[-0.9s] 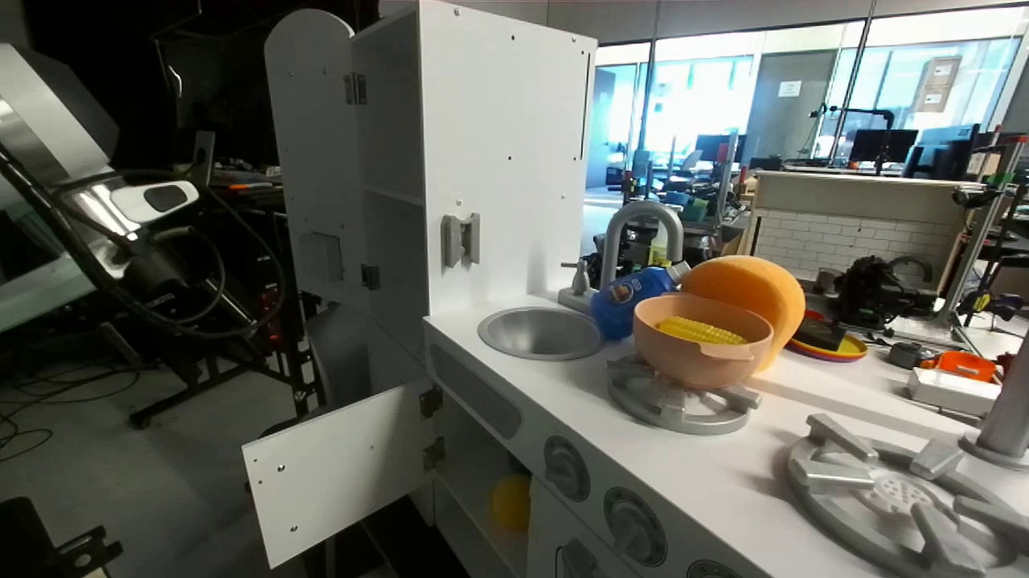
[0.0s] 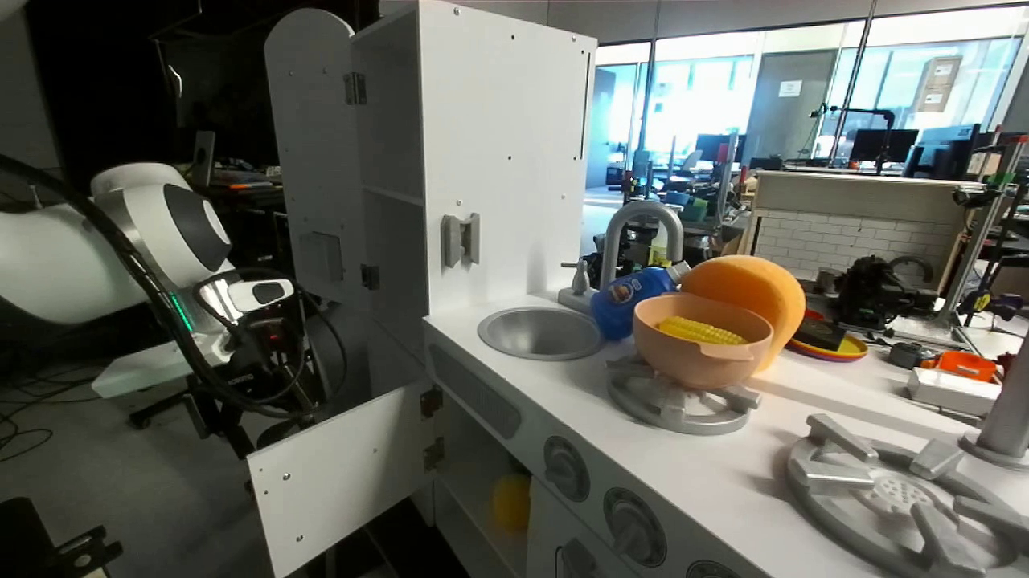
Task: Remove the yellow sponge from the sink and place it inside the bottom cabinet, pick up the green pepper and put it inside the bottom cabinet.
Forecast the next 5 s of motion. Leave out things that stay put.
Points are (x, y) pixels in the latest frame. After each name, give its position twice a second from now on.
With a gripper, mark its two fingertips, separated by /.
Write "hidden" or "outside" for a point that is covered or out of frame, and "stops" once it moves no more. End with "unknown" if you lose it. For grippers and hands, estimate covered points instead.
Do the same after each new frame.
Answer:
white cabinet door with gray handle: (346, 472) (365, 484) (365, 485) (402, 496) (474, 496) (486, 488) stops
gripper: (313, 435)/(252, 453) (283, 430)/(222, 446) (325, 444)/(264, 468) (392, 467)/(333, 497) (472, 474)/(416, 503) (481, 468)/(428, 497) (501, 473)/(451, 506) (494, 487)/(446, 526) (442, 464)/(385, 503) (363, 459)/(285, 487) (267, 524)/(181, 513)

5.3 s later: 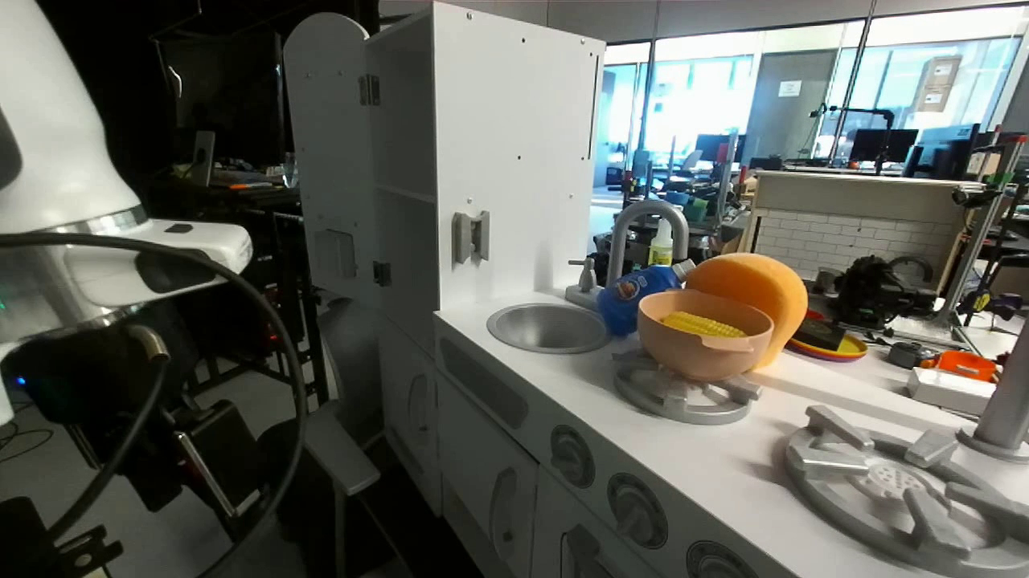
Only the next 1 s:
gripper: (249, 527)/(171, 501) (168, 492)/(89, 462) (92, 334)/outside

